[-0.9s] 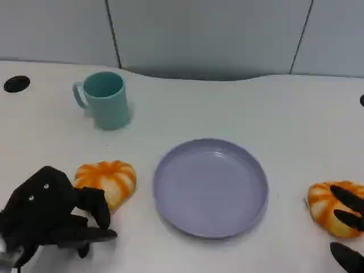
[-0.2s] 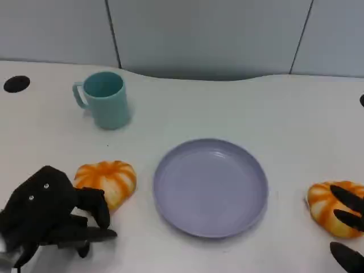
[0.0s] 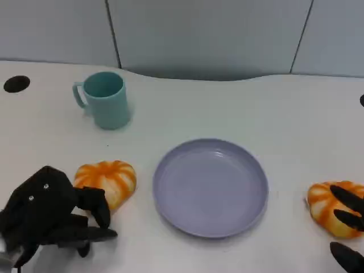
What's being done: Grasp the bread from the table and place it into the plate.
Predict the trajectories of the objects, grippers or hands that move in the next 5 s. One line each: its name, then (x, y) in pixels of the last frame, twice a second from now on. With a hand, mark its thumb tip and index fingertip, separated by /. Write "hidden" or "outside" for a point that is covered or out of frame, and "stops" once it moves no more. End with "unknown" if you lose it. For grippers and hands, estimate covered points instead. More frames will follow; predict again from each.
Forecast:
orange striped bread roll: (105, 187) (105, 187) (105, 187) (105, 187) (105, 187) (105, 185) (106, 174) (105, 170) (99, 159) (104, 139) (173, 141)
left robot hand: (117, 234)/(106, 227) (117, 232)/(106, 225) (117, 212)/(110, 199) (96, 213)/(126, 166) (93, 199)/(131, 149) (94, 198)/(130, 159) (99, 193)/(125, 150) (100, 189)/(121, 149) (98, 180)/(113, 140) (112, 167)/(121, 120) (174, 170)/(194, 123)
right robot hand: (331, 244)/(330, 186) (329, 245)/(329, 187) (328, 243)/(328, 184) (324, 243)/(324, 185) (321, 245)/(320, 187) (321, 246)/(322, 189) (322, 244)/(322, 184) (325, 243)/(325, 183) (326, 239)/(327, 180) (326, 236)/(327, 177) (326, 238)/(327, 180)

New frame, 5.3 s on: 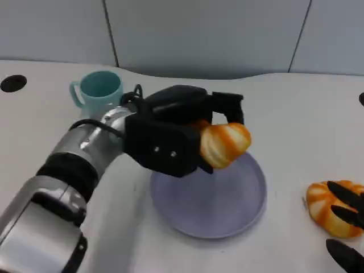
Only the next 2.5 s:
orange striped bread roll: (217, 144) (209, 153) (202, 161) (198, 168) (194, 174) (191, 180)
left robot hand: (212, 172)/(241, 127) (202, 178)/(233, 139) (190, 182)/(223, 148) (172, 182)/(200, 144) (153, 182)/(178, 140) (138, 181)/(160, 136)

